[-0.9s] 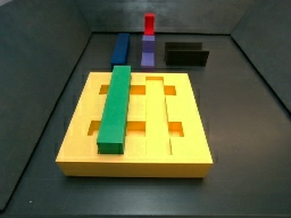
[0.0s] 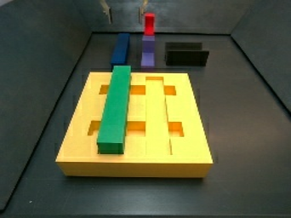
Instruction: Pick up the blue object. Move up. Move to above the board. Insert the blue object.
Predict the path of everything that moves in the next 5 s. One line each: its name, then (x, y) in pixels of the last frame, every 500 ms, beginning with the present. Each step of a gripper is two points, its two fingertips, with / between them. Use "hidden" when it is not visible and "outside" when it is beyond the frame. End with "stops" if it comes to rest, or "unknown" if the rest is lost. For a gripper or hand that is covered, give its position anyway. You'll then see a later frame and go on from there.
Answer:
long blue block: (121, 51) (121, 51) (121, 51) (121, 51) (118, 51) (114, 51) (114, 50) (111, 44) (109, 39) hidden hidden
robot gripper: (110, 24)/(140, 24) (109, 38)/(137, 38) (106, 45)/(133, 46) (104, 49)/(131, 50) (106, 51)/(127, 52) (109, 50)/(123, 51) (108, 49)/(122, 50) (106, 43)/(121, 44) (104, 37)/(119, 38) outside outside

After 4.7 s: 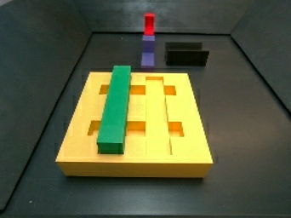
long blue block: hidden hidden hidden hidden (151, 6) (163, 37) (163, 57) (160, 69) (157, 81) (158, 92) (161, 102)
robot gripper: outside outside outside outside outside (146, 42)/(177, 42) (145, 48)/(176, 49) (144, 58)/(174, 60) (141, 71)/(171, 73) (142, 82)/(170, 83) (145, 91)/(172, 92)

